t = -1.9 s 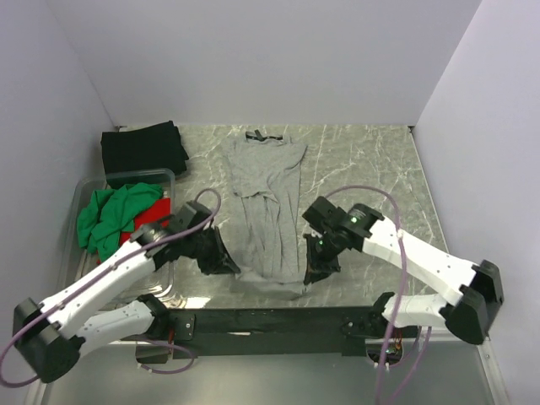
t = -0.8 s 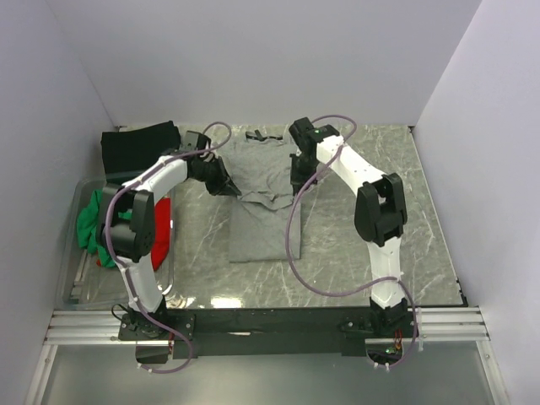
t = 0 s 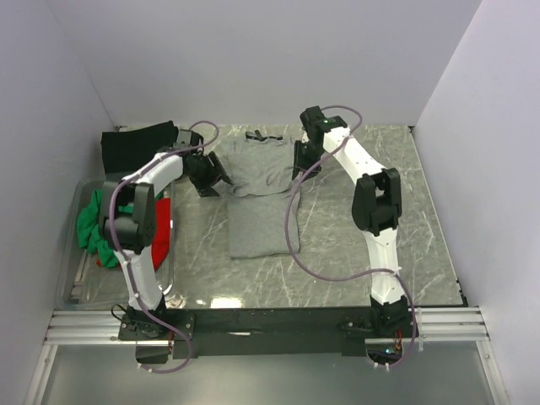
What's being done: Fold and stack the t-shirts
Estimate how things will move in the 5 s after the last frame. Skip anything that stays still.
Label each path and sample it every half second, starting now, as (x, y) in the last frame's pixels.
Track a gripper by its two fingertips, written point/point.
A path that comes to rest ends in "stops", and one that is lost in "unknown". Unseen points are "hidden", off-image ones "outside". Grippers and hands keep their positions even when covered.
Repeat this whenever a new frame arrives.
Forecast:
grey t-shirt: (264, 196) (264, 196) (264, 196) (264, 196) (263, 197) (263, 197) (263, 197) (264, 197) (265, 198) (264, 198) (265, 216)
robot's left gripper: (220, 194)/(233, 184) (242, 222)/(257, 219) (246, 238)/(261, 239) (246, 241)/(260, 244) (241, 235)/(258, 238) (221, 251)/(240, 249) (224, 261)/(241, 258) (234, 260)/(236, 260) (230, 260)/(230, 260) (219, 240)/(219, 240) (213, 259)/(213, 259)
robot's right gripper: (292, 179)/(300, 181) (264, 197)/(270, 197) (262, 200)/(268, 200) (279, 165)/(284, 168) (289, 178)/(296, 181) (298, 239)/(306, 241) (291, 252)/(299, 254) (293, 256)/(293, 256) (299, 255)/(299, 255) (300, 236)/(300, 236) (306, 260)/(306, 260)

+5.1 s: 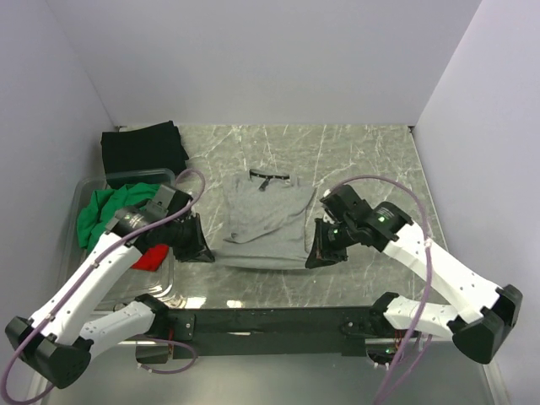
robot's left gripper: (213, 259)/(213, 259) (221, 235)/(221, 235) (224, 205)/(224, 205) (227, 184)/(227, 184) (220, 189)/(233, 182) (210, 195)/(229, 184) (220, 220)/(236, 209) (221, 219)/(236, 208) (220, 210)/(234, 199) (222, 198)/(236, 187) (224, 197)/(238, 187)
robot's right gripper: (308, 265)/(308, 265) (313, 241)/(313, 241) (311, 206)/(311, 206) (303, 183)/(303, 183) (296, 179)/(308, 182) (302, 187)/(319, 192) (289, 201)/(303, 206) (286, 221)/(294, 223) stops

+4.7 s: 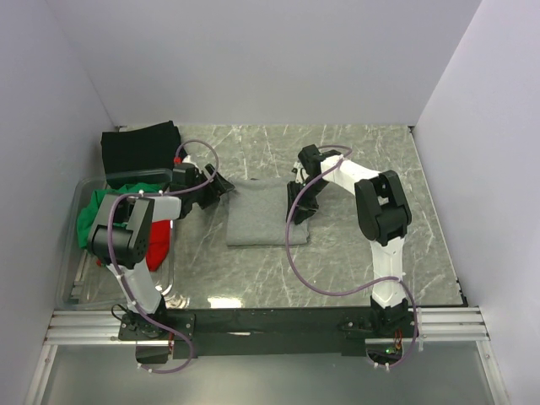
grey t-shirt: (267, 212) (267, 212) (267, 214) (254, 206) (233, 189) (216, 171) (194, 153) (178, 144) (163, 138) (155, 140) (153, 146)
robot's left gripper: (219, 198)/(233, 187) (233, 198)/(247, 189) (242, 201)/(242, 201) (227, 187)/(227, 187) (218, 164)/(218, 164) (201, 141)/(201, 141) (190, 125)/(190, 125) (165, 112)/(165, 112) (136, 107)/(136, 107) (120, 109)/(120, 109) (124, 130)/(124, 130)
robot's right gripper: (287, 222)/(295, 223) (287, 222)/(295, 223) (287, 222)/(295, 224) (296, 222)/(312, 223) (304, 215)/(320, 216) (306, 210)/(323, 213) (305, 209)/(321, 212) (306, 213)/(321, 215) stops

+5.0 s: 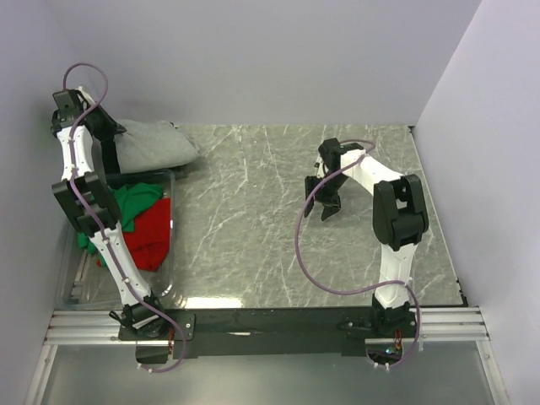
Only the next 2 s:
robot's left gripper: (123, 130)/(123, 130) (120, 128)/(120, 128) (114, 144)/(131, 131) (106, 138)/(130, 120) (162, 190)/(188, 175)
robot's right gripper: (306, 216)/(321, 219) (307, 218)/(323, 221) (307, 218)/(323, 221) (310, 206)/(327, 209) (325, 198)/(343, 201)

